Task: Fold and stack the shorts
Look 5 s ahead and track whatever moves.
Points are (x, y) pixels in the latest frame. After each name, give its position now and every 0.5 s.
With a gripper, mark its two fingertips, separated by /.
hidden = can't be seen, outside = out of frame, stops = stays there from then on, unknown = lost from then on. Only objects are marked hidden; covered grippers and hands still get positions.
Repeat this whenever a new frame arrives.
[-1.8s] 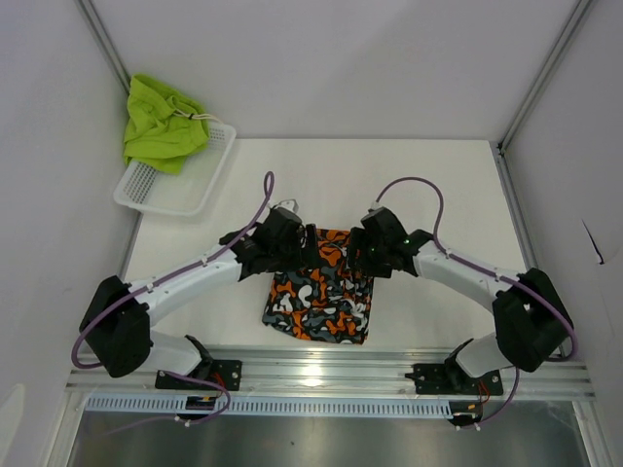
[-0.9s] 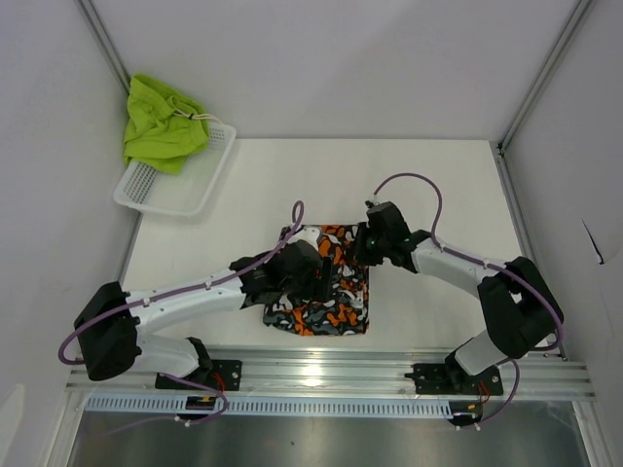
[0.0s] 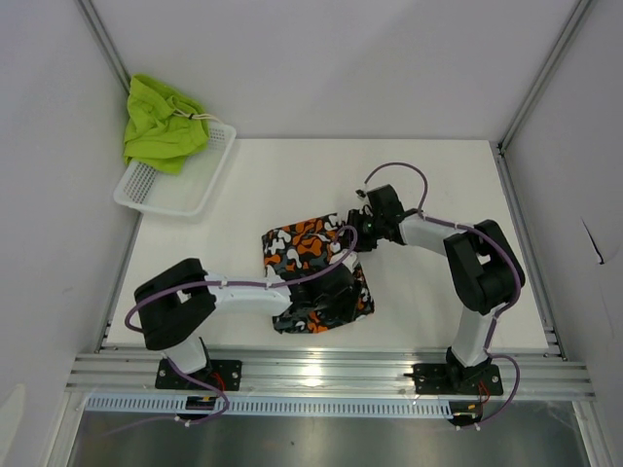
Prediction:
orange camouflage shorts: (314, 273) (316, 276) (317, 278) (317, 278) (317, 278) (317, 271) (335, 253) (372, 239) (391, 232) stops
robot's left gripper: (334, 303)/(356, 313) (358, 279)/(388, 290) (283, 249)/(313, 248) (279, 249)/(307, 246) (279, 255)/(305, 252) (268, 263)/(296, 257) (262, 250)/(291, 243) (259, 259)/(288, 252) (258, 260)/(287, 254) (252, 261)/(282, 254) (252, 262)/(282, 255)
robot's right gripper: (338, 249)/(344, 250) (339, 225)/(364, 231) (352, 250)/(377, 269) (321, 308)/(344, 332) (326, 310)/(341, 328) (346, 303)/(346, 303) (386, 255)/(386, 255) (423, 237)/(423, 237) (438, 210)/(458, 216) (390, 211)/(422, 212) (337, 243)/(367, 235)

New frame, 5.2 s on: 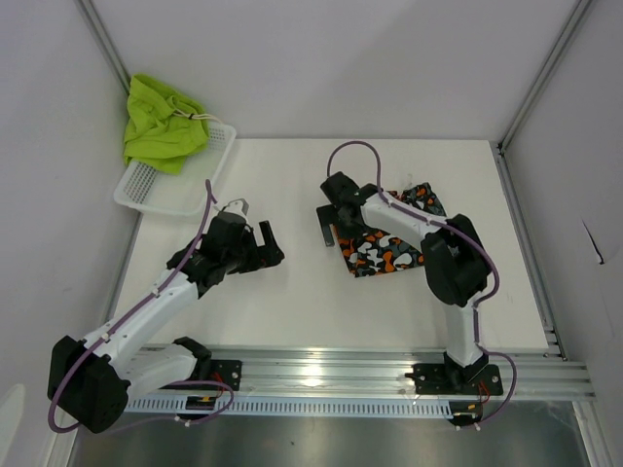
orange camouflage shorts: (393, 231) (393, 231) (420, 214) (448, 197) (461, 192) stops
robot's left gripper: (252, 262)/(282, 255) (251, 261)/(281, 255) (251, 261)/(281, 255) (250, 263)/(281, 257) (253, 262)/(283, 256) (249, 260)/(279, 253) (214, 213)/(242, 195) (180, 188)/(190, 157) (185, 169)/(189, 140) (198, 166)/(198, 148) (183, 116)/(183, 116)
robot's right gripper: (335, 244)/(364, 236) (349, 242)/(366, 237) (396, 233)/(400, 232) (409, 203)/(410, 202) (421, 198)/(424, 197) (410, 183)/(441, 177) (368, 208)/(402, 208) (346, 229)/(378, 229) (346, 235)/(378, 235) (345, 235)/(376, 235) (343, 239)/(375, 238)

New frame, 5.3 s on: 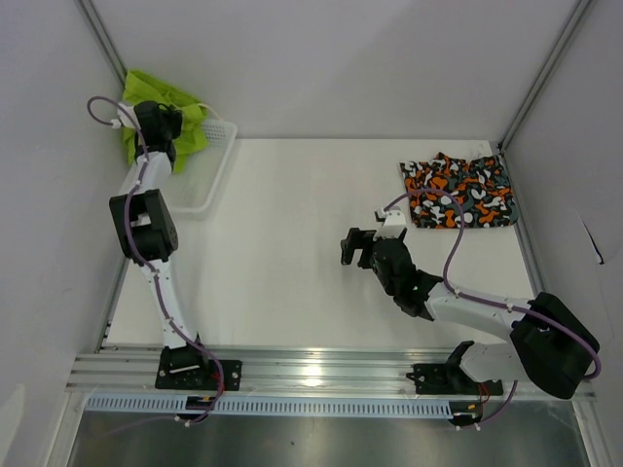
lime green shorts: (163, 120) (185, 118) (214, 122) (256, 167) (297, 227) (311, 239) stops
white plastic basket: (179, 166) (194, 177) (200, 182) hidden (194, 181) (192, 180) (180, 173) (170, 166) stops
robot's left gripper: (181, 112)/(181, 112) (164, 44)/(164, 44) outside (227, 22)/(227, 22) (339, 160)/(359, 160) (272, 180)/(300, 165) (249, 206)/(272, 190) (233, 168)/(253, 150) (245, 176)/(270, 160) (246, 204)/(276, 192) (271, 261)/(305, 265)
robot's right gripper: (342, 241)/(373, 240) (341, 242)/(372, 240) (342, 241)/(374, 240) (362, 227)/(394, 233) (377, 227)/(408, 237) (377, 227)/(408, 237) (374, 230)/(406, 239) (367, 235)/(399, 241) (350, 236)/(381, 238) (351, 240)/(381, 245) (386, 226)/(412, 238)

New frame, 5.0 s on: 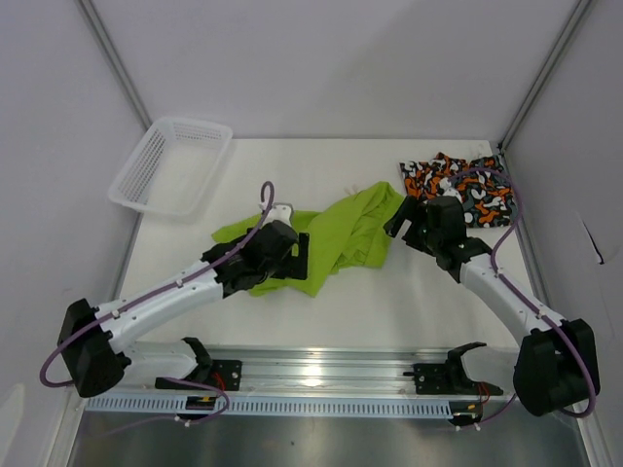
robot's left gripper: (271, 261)/(305, 265) (290, 271)/(318, 282) (304, 274)/(322, 283) (309, 278)/(321, 284) (307, 283)/(308, 284) (302, 282)/(307, 285) (286, 299)/(313, 299) (290, 297)/(308, 284) (297, 294)/(311, 277) (300, 293)/(313, 277) (304, 286)/(312, 275)
robot's right gripper: (386, 226)/(412, 238) (384, 237)/(410, 246) (388, 239)/(414, 246) (388, 243)/(414, 250) stops

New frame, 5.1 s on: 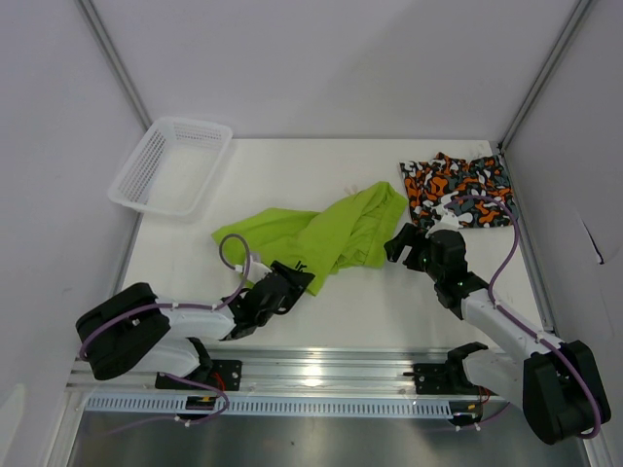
lime green shorts: (311, 239) (311, 239) (311, 239) (309, 240) (287, 254) (274, 263) (274, 263) (272, 263) (271, 261) (269, 271) (265, 287)
robot's left gripper: (305, 284)/(312, 274) (310, 277)/(313, 272) (310, 282)/(310, 282) (276, 244)/(276, 244) (230, 230)/(230, 230) (235, 243)/(235, 243) (233, 246)/(233, 246) (234, 247)/(234, 247) (231, 242)/(231, 242) (218, 221)/(218, 221) (214, 234)/(214, 234)
robot's right gripper: (386, 244)/(412, 250) (386, 244)/(412, 250) (387, 244)/(412, 250) (390, 242)/(416, 250) (382, 241)/(405, 247) (346, 203)/(362, 208) (335, 200)/(349, 207) (323, 194)/(333, 201) (331, 188)/(331, 188) (328, 275)/(328, 275) (343, 328)/(345, 326)

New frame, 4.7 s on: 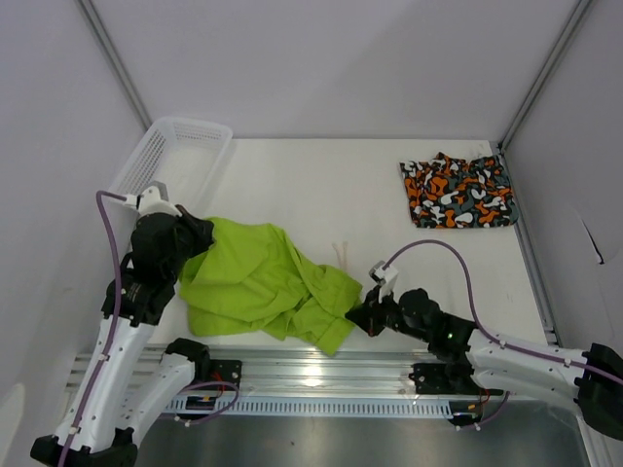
lime green shorts: (264, 285) (266, 290) (267, 290) (267, 290) (267, 290) (267, 290) (270, 285) (288, 246) (285, 193) (269, 228) (274, 260)
robot's left gripper: (210, 223)/(210, 223) (216, 242)/(216, 242) (215, 249)/(215, 249) (215, 249)/(215, 249) (215, 249)/(215, 249) (215, 249)/(215, 249) (215, 249)/(215, 249) (198, 193)/(198, 193) (155, 139)/(155, 139) (83, 188)/(83, 188) (12, 211)/(12, 211)
robot's right gripper: (346, 314)/(346, 314) (340, 331)/(350, 324) (341, 310)/(355, 304) (349, 302)/(358, 302) (345, 299)/(351, 301) (347, 296)/(351, 299) (351, 289)/(351, 289) (398, 202)/(398, 202) (430, 148)/(430, 148) (446, 156)/(446, 156) (456, 180)/(456, 180)

